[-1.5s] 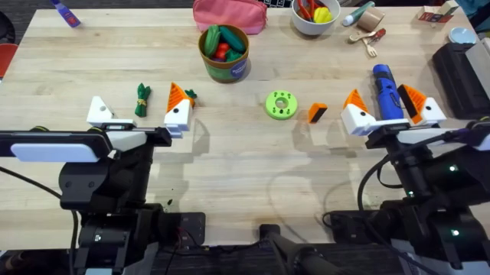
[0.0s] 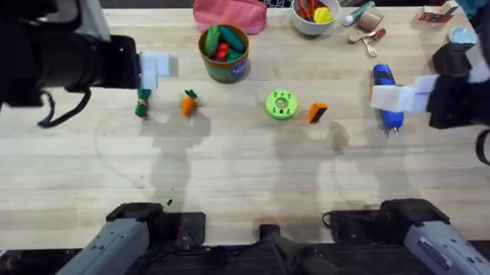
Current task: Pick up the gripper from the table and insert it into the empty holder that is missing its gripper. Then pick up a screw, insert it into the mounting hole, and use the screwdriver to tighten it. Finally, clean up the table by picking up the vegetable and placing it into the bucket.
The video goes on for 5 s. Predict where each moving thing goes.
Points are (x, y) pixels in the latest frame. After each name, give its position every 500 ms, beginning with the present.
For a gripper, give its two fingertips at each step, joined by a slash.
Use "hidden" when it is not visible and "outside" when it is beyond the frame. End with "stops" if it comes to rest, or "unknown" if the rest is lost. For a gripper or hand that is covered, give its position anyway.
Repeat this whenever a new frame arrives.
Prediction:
robot's left gripper: (114, 63)/(164, 64) (154, 84)/(193, 89) (179, 100)/(211, 105) (189, 106)/(202, 108) (195, 107)/(195, 107) (191, 92)/(191, 92) (176, 62)/(176, 62) (155, 58)/(197, 66) (154, 42)/(198, 50) (149, 25)/(195, 33) (137, 36)/(187, 45)

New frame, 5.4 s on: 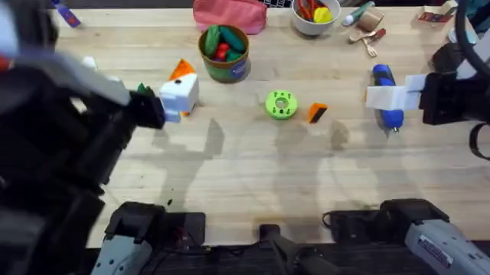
robot's left gripper: (133, 58)/(184, 63) (153, 71)/(198, 81) (188, 89)/(225, 110) (231, 120)/(253, 157) (236, 126)/(255, 167) stops
robot's right gripper: (372, 93)/(418, 88) (372, 93)/(418, 88) (372, 93)/(418, 88) (372, 93)/(418, 88) (372, 93)/(418, 88) (372, 93)/(418, 88) (372, 93)/(418, 88) (372, 93)/(418, 88) (369, 116)/(412, 121) (356, 106)/(401, 112) (309, 103)/(350, 102)

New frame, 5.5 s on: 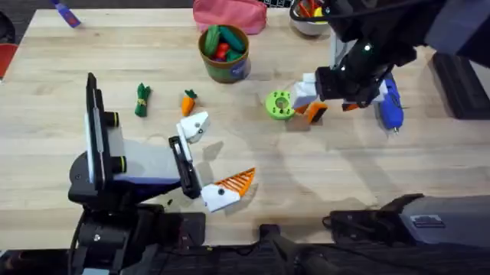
orange gripper finger with black pad: (317, 113) (317, 113) (317, 113) (316, 114) (315, 114) (323, 88) (300, 71) (263, 84) (251, 106) (245, 120) (235, 134)
robot's right gripper: (304, 109)/(343, 107) (305, 108)/(341, 110) (303, 109)/(336, 112) (317, 111)/(321, 111) (319, 111)/(319, 111) (331, 92)/(331, 92) (317, 57)/(317, 57) (271, 92)/(271, 92) (267, 104)/(267, 104) (259, 121)/(259, 121) (249, 132)/(249, 132)

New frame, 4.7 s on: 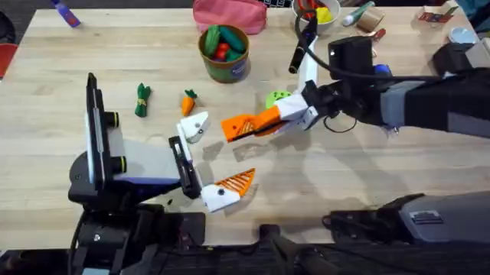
orange gripper finger with black pad: (240, 128) (231, 136) (224, 134) (218, 131) (217, 129) (211, 128) (206, 127) stops
robot's right gripper: (255, 127)/(255, 127) (244, 136)/(244, 136) (239, 132)/(239, 132) (234, 129)/(234, 129) (231, 127)/(231, 127) (225, 123)/(225, 123) (218, 123)/(218, 123) stops

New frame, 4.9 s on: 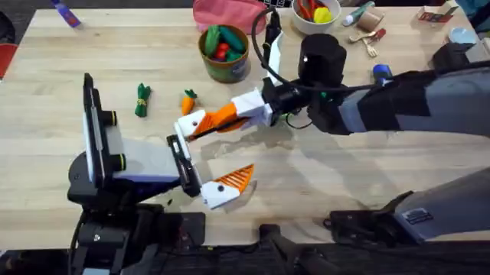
small black screw: hidden hidden hidden hidden (281, 111) (281, 111) (281, 111) (281, 111) (281, 111) (281, 111) (286, 101)
robot's right gripper: (216, 123)/(216, 123) (214, 118)/(217, 124) (212, 108)/(221, 124) (254, 95)/(272, 112) (283, 83)/(322, 91) (273, 101)/(306, 106) (276, 108)/(295, 110) (276, 110)/(290, 112) (278, 109)/(285, 110) (281, 109)/(281, 109) (286, 91)/(286, 91)

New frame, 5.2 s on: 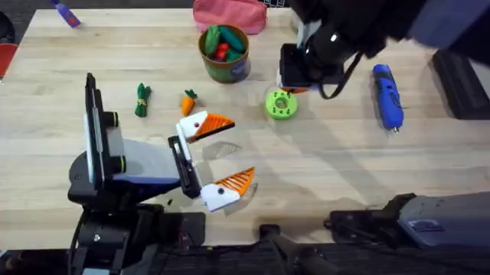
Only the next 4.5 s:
robot's right gripper: (290, 87)/(290, 87) (262, 64)/(262, 64) (215, 96)/(215, 96) (204, 117)/(204, 117) (196, 116)/(196, 116) (196, 117)/(196, 117) (192, 115)/(192, 115) stops

